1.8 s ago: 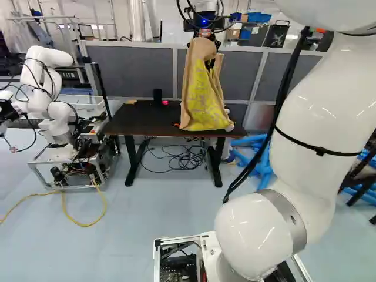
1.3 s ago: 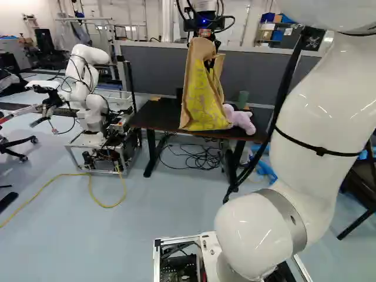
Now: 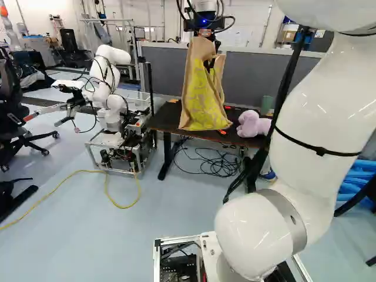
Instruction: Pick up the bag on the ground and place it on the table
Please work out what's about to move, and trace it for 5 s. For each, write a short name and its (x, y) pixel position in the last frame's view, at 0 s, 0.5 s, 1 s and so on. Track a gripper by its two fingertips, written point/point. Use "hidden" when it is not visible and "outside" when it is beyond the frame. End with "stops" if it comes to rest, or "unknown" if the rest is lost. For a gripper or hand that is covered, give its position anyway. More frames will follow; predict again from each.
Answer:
yellow and tan tote bag: (203, 91) (203, 91) (204, 91) (204, 91) (204, 91) (204, 90) (203, 89) (202, 87) (202, 89) (203, 97) (200, 104)
robot's right gripper: (202, 85)/(205, 85) (202, 85)/(205, 85) (202, 85)/(205, 85) (202, 85)/(205, 85) (202, 85)/(205, 85) (202, 85)/(205, 85) (201, 84)/(204, 84) (200, 83)/(203, 83) (201, 84)/(204, 84) (202, 92)/(204, 92) (199, 99)/(201, 99)

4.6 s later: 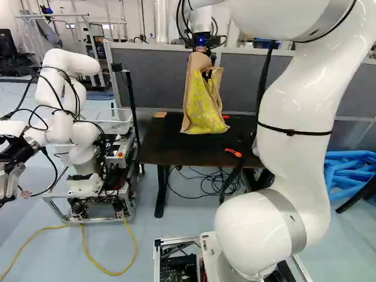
yellow and tan tote bag: (203, 98) (200, 106) (200, 114) (200, 124) (198, 127) (197, 131) (196, 136) (196, 137) stops
robot's right gripper: (201, 94)/(204, 94) (198, 100)/(201, 100) (199, 107)/(201, 107) (198, 117)/(200, 117) (195, 123)/(198, 123) (195, 124)/(197, 124) (190, 123)/(202, 123) (183, 120)/(208, 120) (183, 119)/(209, 118) (187, 117)/(214, 116) (189, 111)/(219, 112)

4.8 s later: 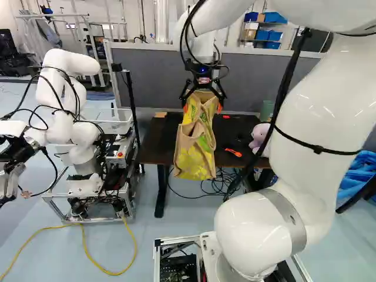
yellow and tan tote bag: (196, 139) (196, 139) (196, 139) (195, 137) (194, 130) (192, 123) (191, 116) (190, 112) stops
robot's right gripper: (188, 114)/(217, 114) (190, 107)/(221, 108) (191, 101)/(222, 103) stops

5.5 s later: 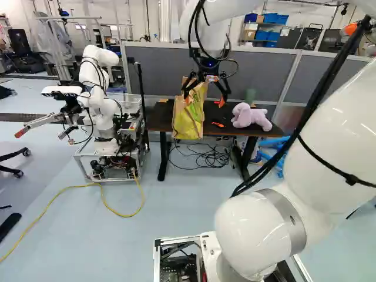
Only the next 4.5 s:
robot's right gripper: (189, 105)/(219, 107) (188, 108)/(216, 111) (187, 112)/(213, 115) (186, 116)/(211, 119) (188, 120)/(212, 122) (190, 122)/(214, 123) (192, 124)/(216, 124) (193, 126)/(218, 125) stops

